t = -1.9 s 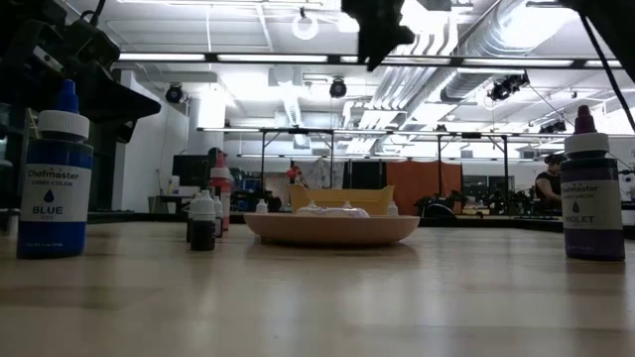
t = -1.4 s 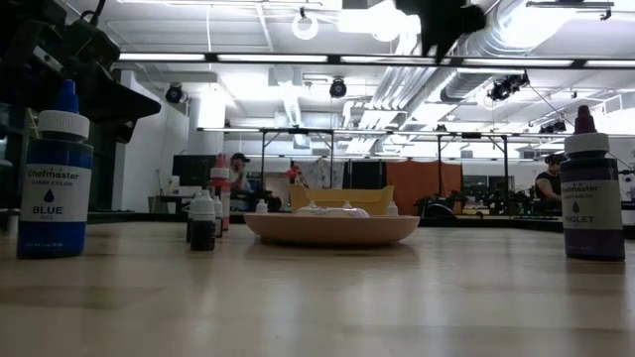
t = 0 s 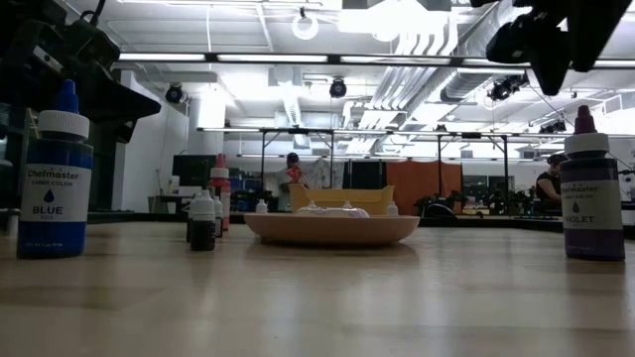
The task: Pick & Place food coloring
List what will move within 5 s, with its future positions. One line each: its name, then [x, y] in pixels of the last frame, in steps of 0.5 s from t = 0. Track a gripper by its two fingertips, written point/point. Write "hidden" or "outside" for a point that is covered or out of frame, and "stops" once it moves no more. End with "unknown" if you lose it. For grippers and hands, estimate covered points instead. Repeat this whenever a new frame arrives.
large violet food coloring bottle: [591, 192] [591, 192] [591, 192] [593, 192] [593, 191] [532, 145] [433, 68] [344, 53] [320, 107] [315, 132] [335, 153]
right gripper: [550, 95]/[581, 71] [566, 119]/[580, 102] [583, 142]/[579, 133] [589, 154]/[580, 151] [589, 154]/[581, 154] [534, 113]/[532, 111] [443, 46]/[449, 43] [352, 39]/[358, 41] [325, 92]/[331, 95] [318, 118]/[324, 121] [336, 139]/[343, 141]

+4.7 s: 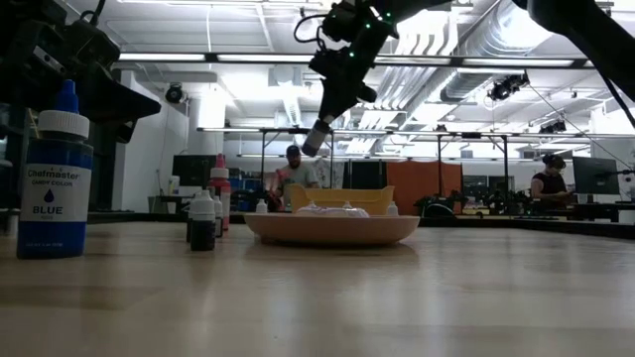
large violet food coloring bottle: [317, 134] [347, 166] [359, 183] [369, 189] [366, 190] [362, 191] stops
right gripper: [320, 121]/[326, 124] [346, 151]/[353, 153] [355, 172]/[364, 173] [363, 178]/[375, 178] [360, 178]/[373, 178] [359, 165]/[368, 165] [365, 131]/[371, 136] [384, 120]/[388, 125] [400, 139]/[405, 141] [400, 171]/[409, 173] [400, 203]/[414, 205]

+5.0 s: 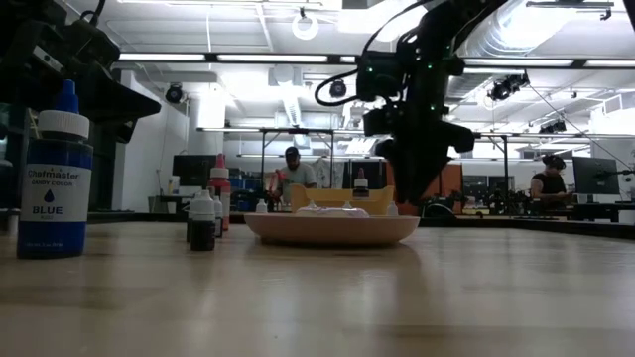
small dark bottle with white cap: [392, 216] [392, 216] [392, 216] [392, 216] [390, 212] [388, 188] [358, 123] [330, 111] [312, 149] [328, 189] [336, 197]
right gripper: [400, 203]/[414, 205] [390, 211]/[402, 215] [389, 213]/[398, 216] [389, 214]/[395, 216] [388, 207]/[394, 209] [387, 178]/[392, 180] [357, 115]/[362, 117] [328, 105]/[333, 106] [310, 142]/[315, 144] [324, 184]/[331, 185] [333, 197]/[341, 197]

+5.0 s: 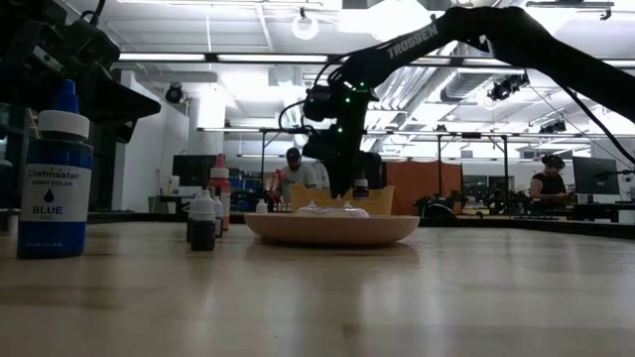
right gripper: [333, 197]/[341, 197] [334, 199]/[343, 199] [335, 201]/[344, 201] [335, 202]/[345, 202] [333, 197]/[348, 197] [340, 168]/[351, 169] [347, 139]/[354, 142] [355, 129]/[359, 132] [364, 147]/[368, 150] [365, 173]/[368, 176] [359, 188]/[363, 191]

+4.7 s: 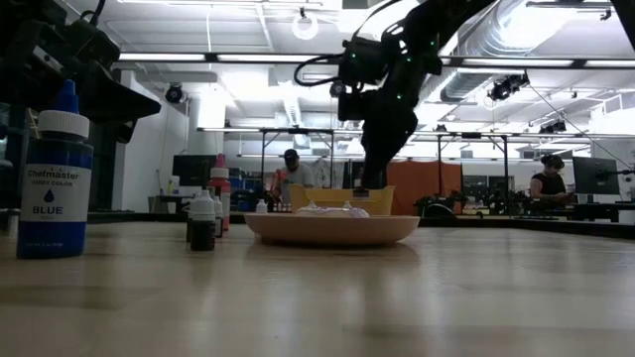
small reddish bottle with white cap: [347, 214] [347, 214] [347, 214] hidden hidden hidden hidden hidden hidden [322, 167] [321, 165]
right gripper: [362, 186]/[366, 189] [357, 189]/[361, 192] [351, 193]/[355, 196] [345, 203]/[350, 206] [344, 211]/[350, 214] [344, 212]/[349, 214] [344, 213]/[349, 215] [344, 217]/[349, 219] [338, 207]/[343, 208] [317, 170]/[322, 171] [316, 168]/[323, 168]

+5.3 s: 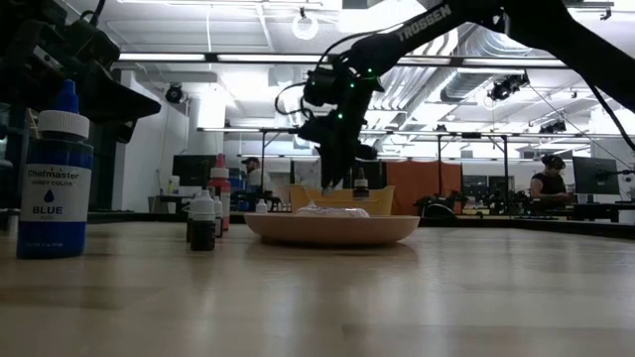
small reddish bottle with white cap: [328, 186] [345, 191] hidden hidden hidden hidden hidden hidden hidden hidden hidden
right gripper: [323, 188]/[333, 188] [340, 193]/[350, 193] [349, 206]/[359, 206] [346, 207]/[359, 207] [344, 202]/[363, 202] [342, 183]/[360, 184] [323, 148]/[333, 153] [318, 134]/[322, 139] [320, 141]/[325, 145] [315, 156]/[322, 160] [309, 183]/[322, 186]

